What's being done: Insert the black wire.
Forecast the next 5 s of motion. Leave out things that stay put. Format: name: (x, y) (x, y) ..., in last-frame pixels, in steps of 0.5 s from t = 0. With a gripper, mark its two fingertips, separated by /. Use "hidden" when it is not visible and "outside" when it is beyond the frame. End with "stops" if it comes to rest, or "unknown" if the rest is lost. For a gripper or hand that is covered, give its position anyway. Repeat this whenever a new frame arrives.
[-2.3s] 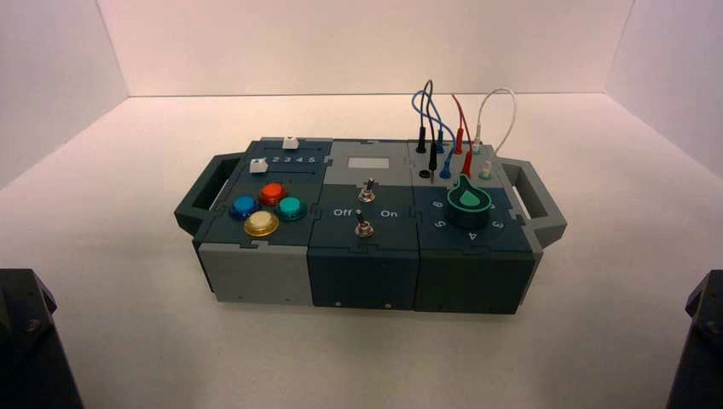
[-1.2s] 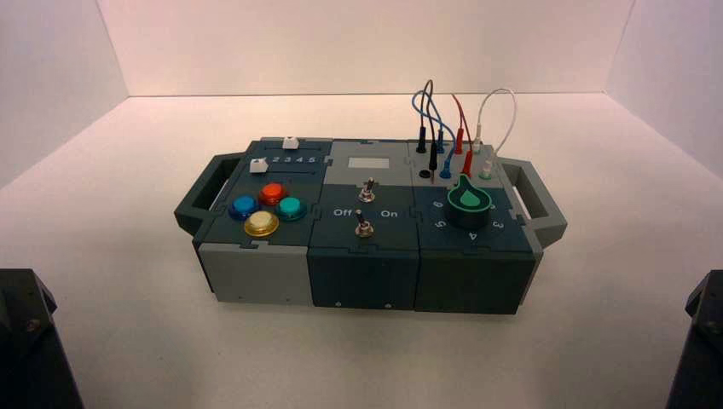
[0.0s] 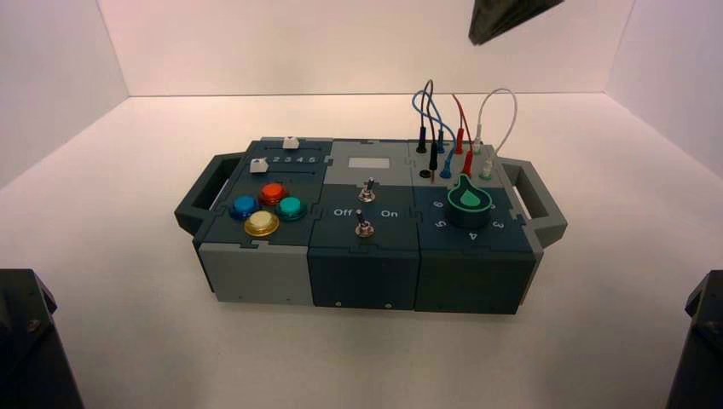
robot's left gripper: outside outside (254, 18)/(254, 18) (280, 49)/(280, 49) (269, 64)/(269, 64) (295, 82)/(295, 82) (318, 91)/(318, 91) (316, 99)/(316, 99) (314, 102)/(314, 102) (315, 101)/(315, 101) (335, 95)/(335, 95)
robot's right gripper: (486, 23)/(489, 23) (476, 63)/(524, 57) (413, 92)/(493, 80) (405, 143)/(486, 129) (400, 155)/(480, 140) (400, 155)/(478, 140) (397, 161)/(473, 143) (388, 158)/(462, 139) (395, 155)/(463, 137) (427, 148)/(437, 145) (427, 145)/(434, 143)

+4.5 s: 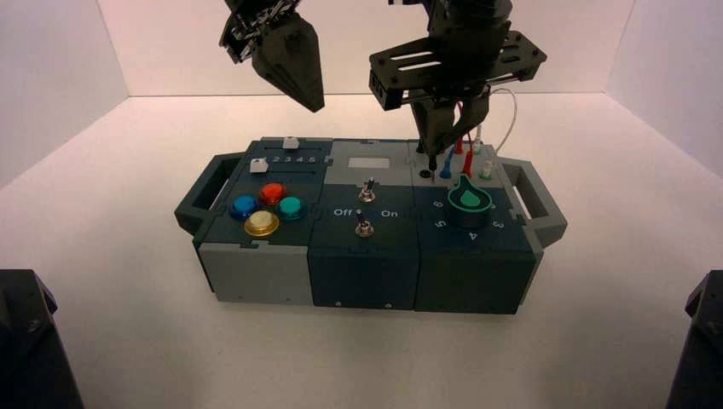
black wire plug: (433, 159) (432, 157) (424, 153) stops
robot's left gripper: (315, 101)/(315, 101) (335, 95)/(335, 95) (340, 87)/(340, 87) stops
robot's right gripper: (427, 148)/(437, 145) (427, 145)/(434, 143) (421, 139)/(428, 137) (415, 136)/(421, 135) (422, 135)/(428, 133) stops

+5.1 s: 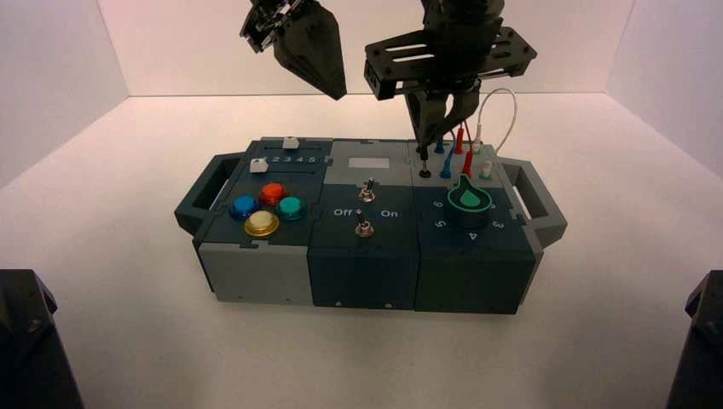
robot's right gripper: (420, 137)/(427, 135) (419, 140)/(425, 138) (424, 140)/(430, 139) (427, 140)/(433, 139) (428, 140)/(434, 139) (427, 140)/(433, 139) (425, 138)/(431, 136) (423, 144)/(429, 142) (424, 146)/(430, 145) (424, 151)/(430, 150) (421, 159)/(427, 157)

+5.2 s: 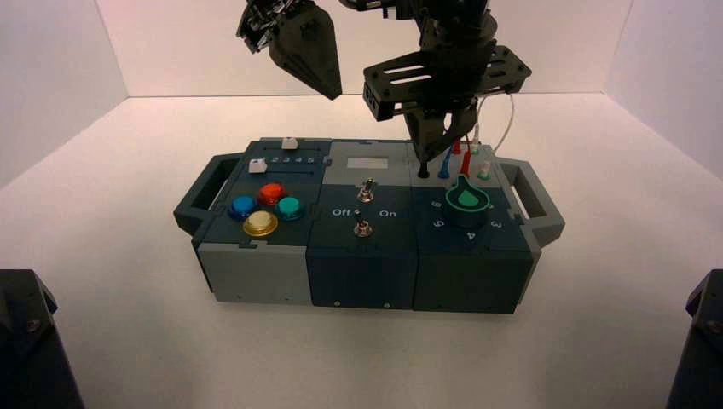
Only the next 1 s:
robot's right gripper: (420, 159)/(426, 158) (414, 166)/(451, 156) (423, 128)/(486, 111)

